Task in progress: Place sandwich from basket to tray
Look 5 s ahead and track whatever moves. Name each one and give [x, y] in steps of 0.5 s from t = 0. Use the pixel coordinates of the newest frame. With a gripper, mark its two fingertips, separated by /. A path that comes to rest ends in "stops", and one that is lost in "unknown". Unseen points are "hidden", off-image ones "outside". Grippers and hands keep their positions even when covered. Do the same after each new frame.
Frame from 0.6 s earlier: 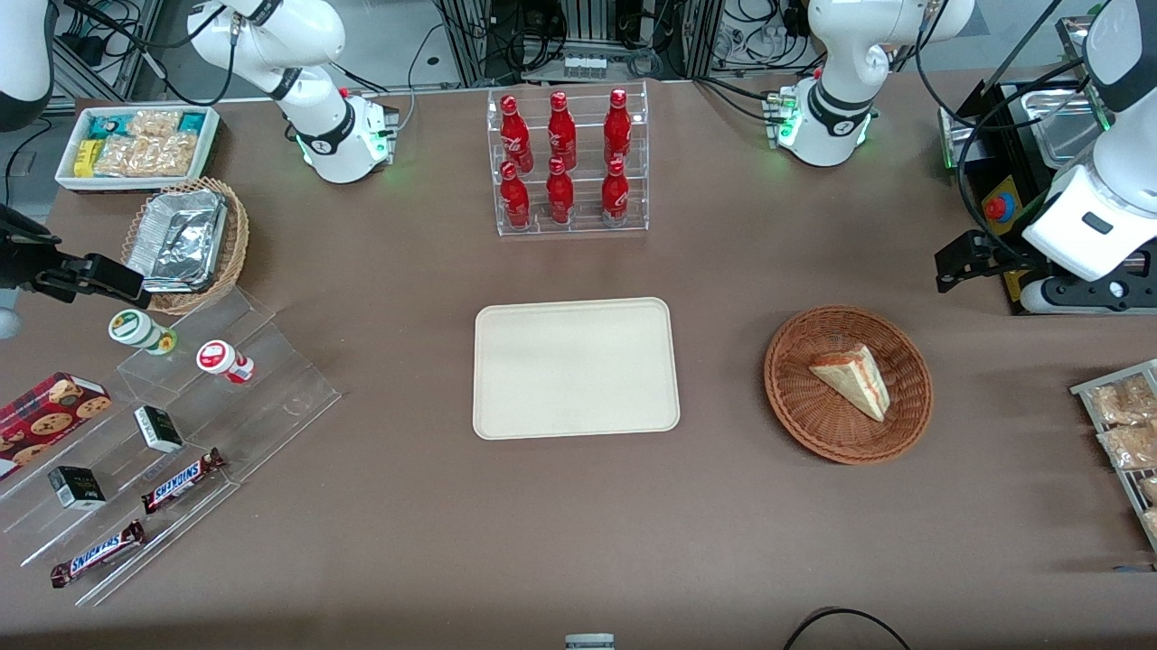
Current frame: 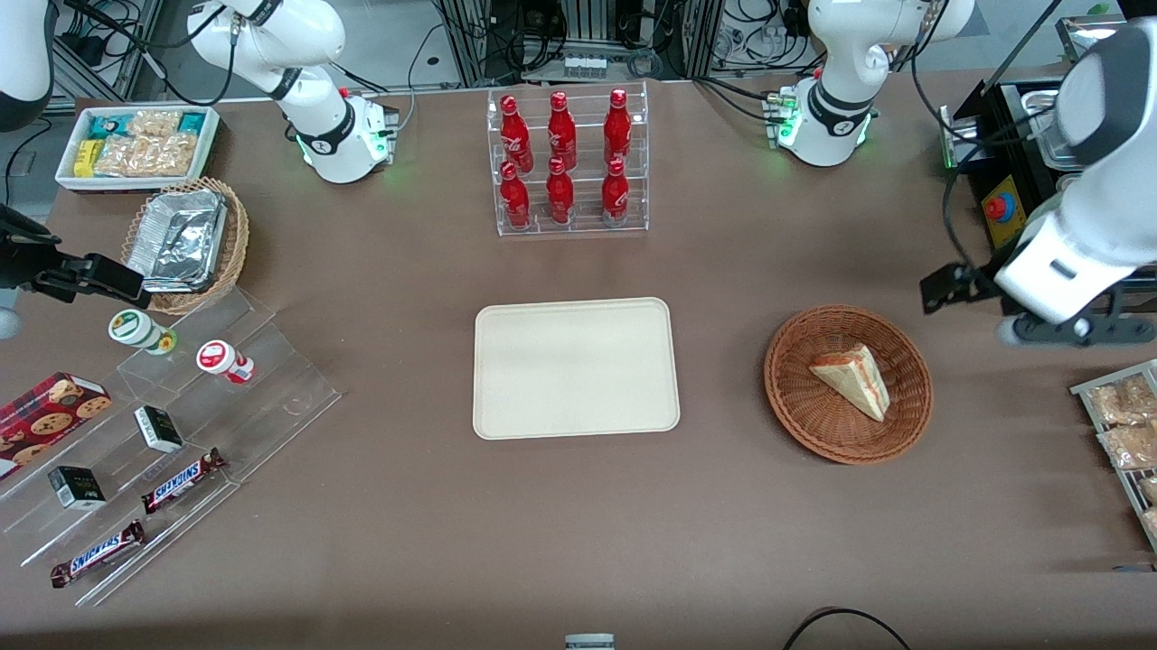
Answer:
triangular sandwich: [855, 379] [855, 379] [855, 379] [855, 379] [855, 379] [857, 380] [860, 381] [842, 372] [728, 376] [644, 383] [618, 375]
gripper: [929, 307]/[1000, 307] [881, 365]/[940, 358] [861, 374]/[906, 353] [857, 379]/[893, 349] [849, 381]/[883, 351] [839, 383]/[870, 356] [850, 379]/[862, 368] [841, 361]/[849, 355] [716, 348]/[726, 345] [635, 352]/[645, 350] [590, 347]/[600, 346]

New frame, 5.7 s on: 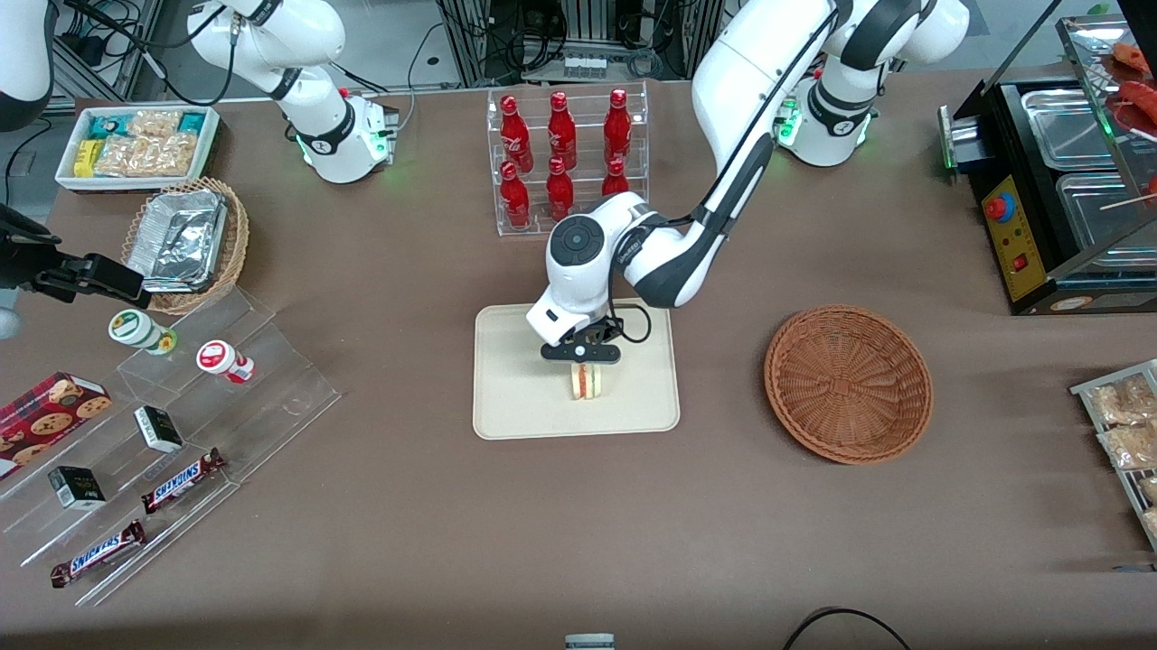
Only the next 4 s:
gripper: [581, 345]/[590, 346] [572, 347]/[600, 347] [564, 339]/[614, 339] [638, 340]/[697, 331] [771, 337]/[837, 326] [866, 304]/[935, 296] [951, 269]/[1025, 265] [1002, 256]/[1076, 254] [973, 272]/[1048, 276]

